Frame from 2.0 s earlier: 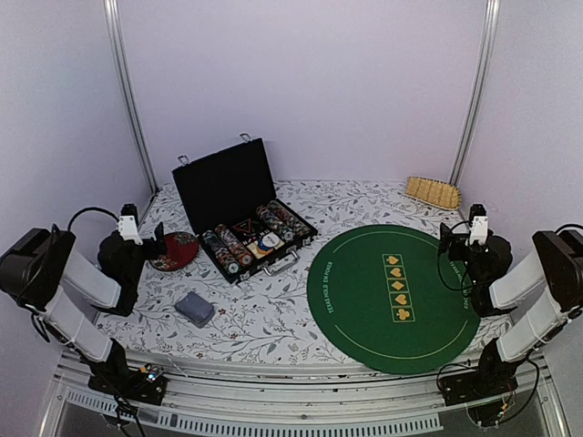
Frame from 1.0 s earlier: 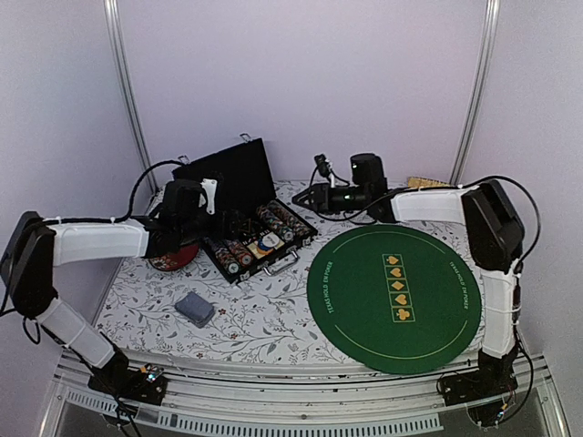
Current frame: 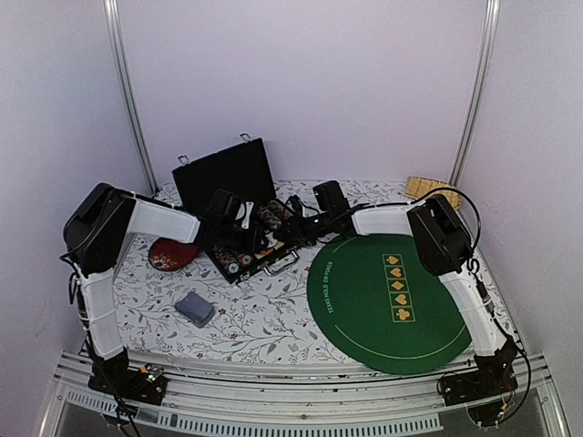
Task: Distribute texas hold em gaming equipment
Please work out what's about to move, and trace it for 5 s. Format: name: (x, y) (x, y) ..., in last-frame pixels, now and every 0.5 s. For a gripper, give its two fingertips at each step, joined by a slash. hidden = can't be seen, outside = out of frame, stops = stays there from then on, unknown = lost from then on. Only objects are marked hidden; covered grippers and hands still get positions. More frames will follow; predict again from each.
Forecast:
robot's left gripper: (255, 242)/(268, 244) (260, 243)/(269, 243) (261, 242)/(269, 242) (262, 242)/(269, 242) (264, 241)/(271, 241) (263, 241)/(271, 242) (263, 241)/(270, 241) (264, 241)/(271, 241) (264, 240)/(272, 241) (262, 241)/(274, 242) (260, 234)/(283, 242)
robot's right gripper: (274, 237)/(278, 239) (273, 237)/(276, 240) (274, 238)/(277, 240) (275, 239)/(277, 240) (274, 241)/(277, 243) (279, 236)/(283, 238) (277, 236)/(281, 237) (274, 238)/(278, 241) (276, 242)/(278, 243) (276, 237)/(279, 238) (309, 211)/(314, 213)

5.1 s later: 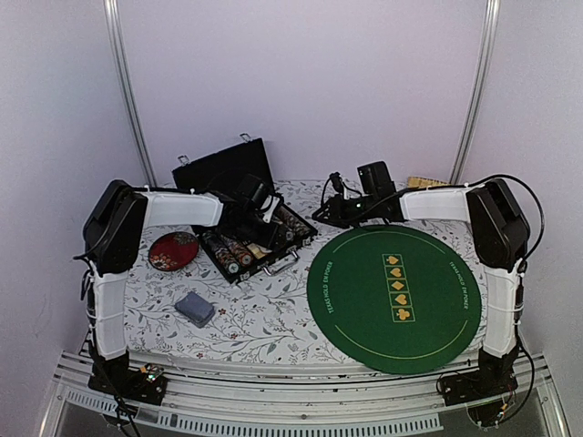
robot's left gripper: (261, 236)/(284, 244) (262, 239)/(281, 246) (261, 239)/(281, 245) (258, 238)/(281, 245) (259, 239)/(280, 244) (251, 225)/(274, 228) (255, 234)/(280, 240) (255, 238)/(278, 245) (258, 239)/(278, 246) (261, 240)/(275, 244) (260, 236)/(275, 241)
robot's right gripper: (313, 218)/(317, 220) (315, 226)/(320, 228) (315, 227)/(320, 229) (315, 229)/(320, 231) (315, 229)/(321, 231) (316, 230)/(321, 232) stops

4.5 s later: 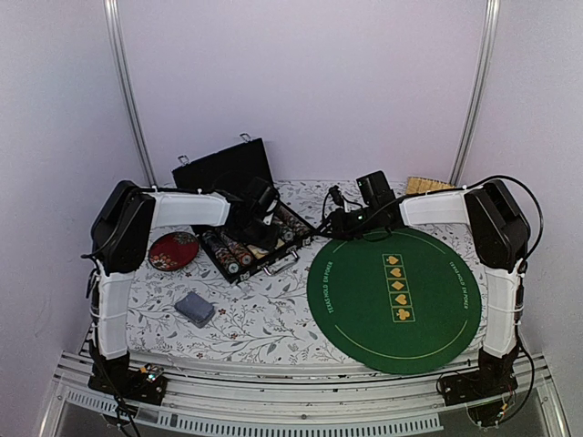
robot's left gripper: (261, 240)/(275, 244) (260, 236)/(275, 241) (252, 241)/(272, 248) (257, 244)/(271, 249) (257, 236)/(271, 240) (264, 231)/(278, 236) (255, 234)/(277, 241) (256, 234)/(276, 240) (261, 230)/(278, 236) (263, 235)/(279, 242) (260, 228)/(279, 237)

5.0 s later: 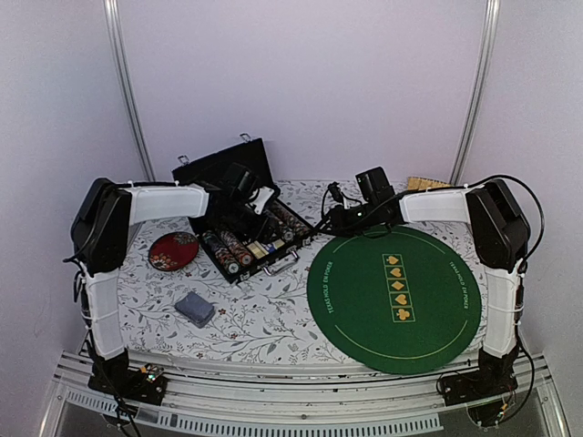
orange blind button: hidden (258, 234) (257, 235) (256, 236) (255, 243) stops
robot's left gripper: (259, 227)/(278, 236) (245, 221)/(264, 227) (254, 225)/(271, 230) (258, 227)/(272, 232) (260, 238)/(270, 242) (256, 233)/(268, 237) (254, 218)/(271, 224) (255, 225)/(271, 232) stops

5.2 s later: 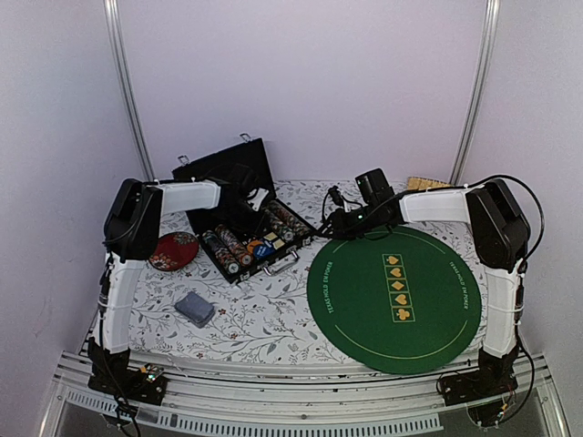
white dealer button: (260, 231) (257, 232) (259, 234) (271, 239) (285, 244) (288, 240) (290, 239) (336, 232) (406, 253) (447, 269) (452, 273)
robot's left gripper: (256, 229)/(269, 234) (253, 230)/(264, 232) (252, 233)/(263, 235) (269, 245)/(279, 250) (280, 242)/(289, 252) (284, 237)/(293, 249) (281, 235)/(294, 252) (251, 216)/(278, 234) (198, 222)/(228, 225) (184, 224)/(214, 223) (182, 222)/(211, 220)
robot's right gripper: (318, 234)/(324, 235) (318, 234)/(324, 235) (318, 234)/(324, 235) (310, 225)/(315, 227) (299, 236)/(303, 240) (289, 239)/(293, 244) (290, 243)/(291, 244) (340, 228)/(340, 229) (415, 252)/(416, 253) (451, 268)/(452, 268) (455, 266)/(461, 275)

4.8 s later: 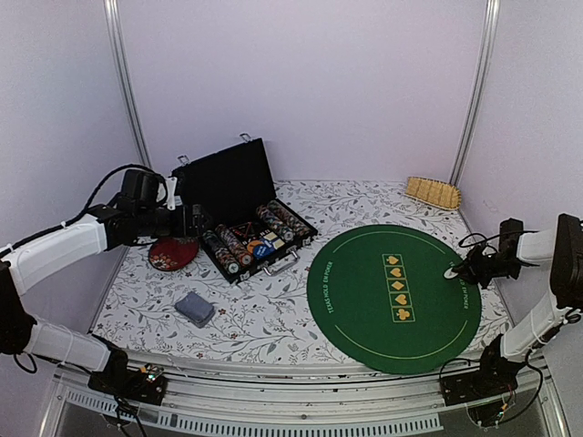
robot's left gripper: (182, 223)/(212, 220) (181, 222)/(210, 219) (189, 222)/(217, 221) (243, 228)/(263, 232) (252, 246)/(268, 253) (253, 245)/(267, 251) (244, 240)/(259, 245) (253, 244)/(267, 249) (254, 246)/(268, 253) (255, 246)/(267, 253) (259, 242)/(263, 244)
robot's right gripper: (454, 268)/(457, 273) (465, 249)/(475, 263) (424, 208)/(440, 218) (377, 224)/(391, 228) (374, 232)/(388, 236) stops

